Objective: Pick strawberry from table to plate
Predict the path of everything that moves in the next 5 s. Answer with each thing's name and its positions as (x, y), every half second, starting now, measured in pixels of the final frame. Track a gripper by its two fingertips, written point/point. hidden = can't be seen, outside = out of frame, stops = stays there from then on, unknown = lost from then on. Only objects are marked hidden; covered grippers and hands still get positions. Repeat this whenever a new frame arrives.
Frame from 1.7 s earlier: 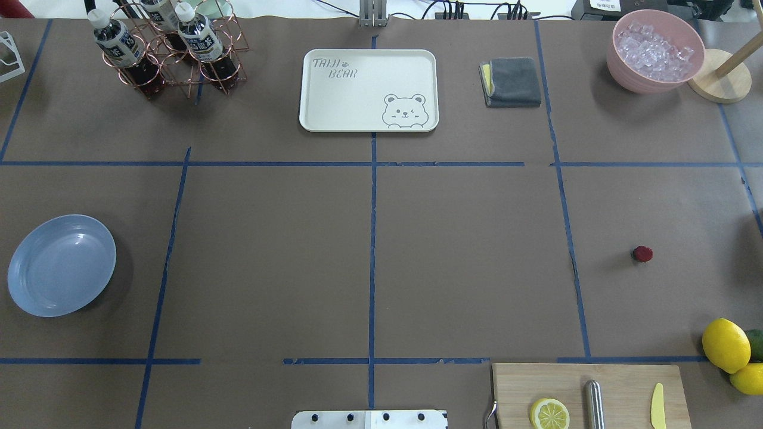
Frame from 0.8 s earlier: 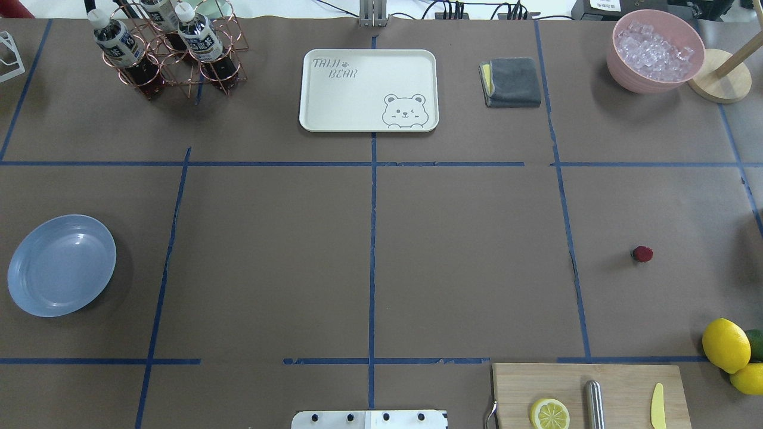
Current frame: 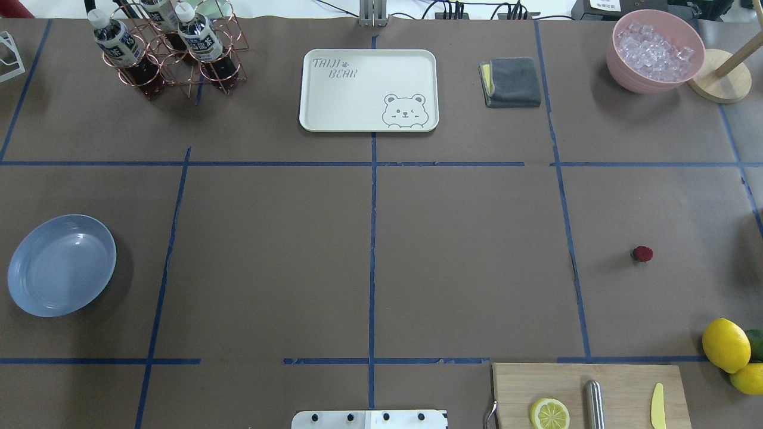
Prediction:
blue plate: (62, 266) (62, 266) (62, 266) (62, 266) (62, 266) (64, 262) (80, 249) (112, 229) (145, 210) (243, 189) (336, 211)
robot's left gripper: outside outside outside/(26, 245) (8, 256)/(35, 253) (13, 258)/(31, 255) (15, 259)/(27, 257) (24, 263)/(25, 263) (33, 256)/(34, 256) (104, 216)/(105, 216) (187, 186)/(188, 185) (288, 224)/(290, 223)

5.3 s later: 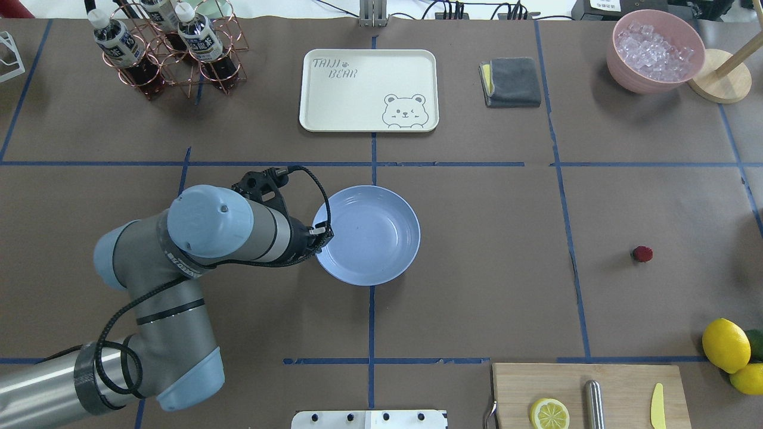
blue plate: (366, 235) (372, 251) stops
red strawberry: (643, 254) (643, 254) (643, 254) (643, 254) (643, 254) (643, 254) (643, 254) (643, 254) (643, 254) (643, 254) (627, 243)
robot's left gripper: (314, 247)/(316, 246) (322, 262)/(326, 261) (296, 256)/(331, 243) (249, 207)/(296, 193) (210, 174)/(260, 162) stops
robot's right gripper: outside outside (746, 138)/outside (672, 174)/(717, 178) (639, 222)/(683, 223) (628, 245)/(672, 244) (628, 251)/(671, 250) (620, 247)/(654, 246) (625, 248)/(654, 247) (629, 250)/(657, 249) (633, 250)/(648, 250)

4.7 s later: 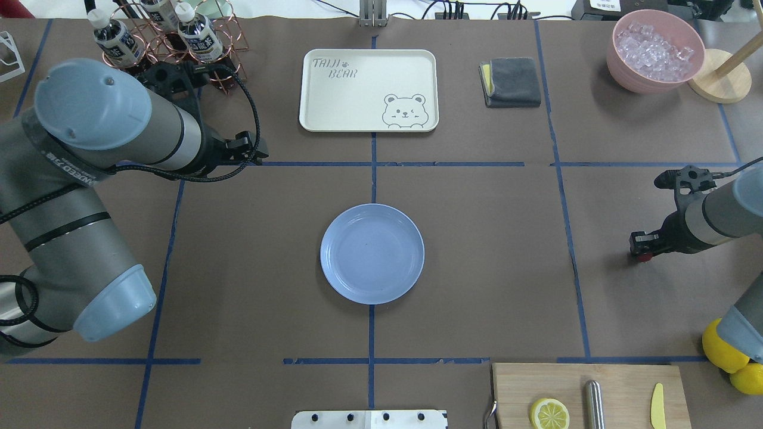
red strawberry: (643, 254) (615, 234) (587, 214) (489, 207) (444, 221) (403, 235) (375, 243) (368, 243) (372, 247) stops
robot's left gripper: (207, 172)/(257, 160) (206, 169)/(257, 157) (179, 153)/(231, 146) (99, 123)/(154, 129) (19, 106)/(76, 120) outside/(34, 118) stops
robot's right gripper: (631, 251)/(653, 250) (630, 246)/(645, 246) (594, 218)/(609, 217) (479, 203)/(496, 203) (405, 226)/(422, 225) (375, 237)/(391, 235) (373, 242)/(388, 240) (360, 243)/(375, 240) (365, 246)/(380, 243) (366, 248)/(388, 245) (353, 240)/(398, 233)

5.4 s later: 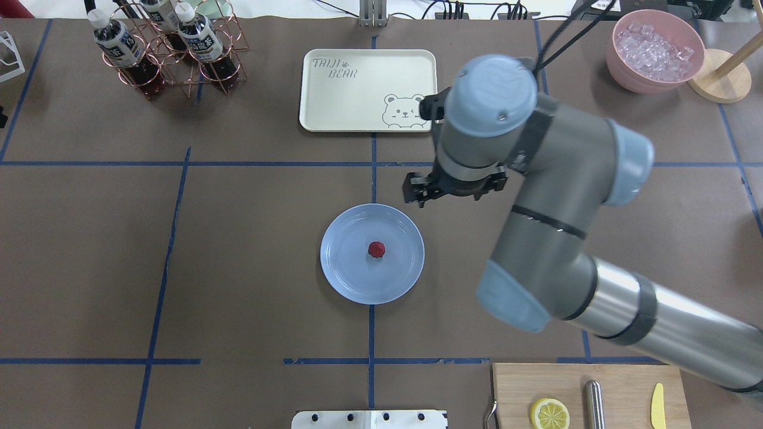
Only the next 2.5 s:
robot's left gripper: outside/(0, 121) outside outside outside stops
robot's right gripper: (421, 202)/(471, 195) (575, 142)/(624, 131) (737, 123)/outside outside outside outside

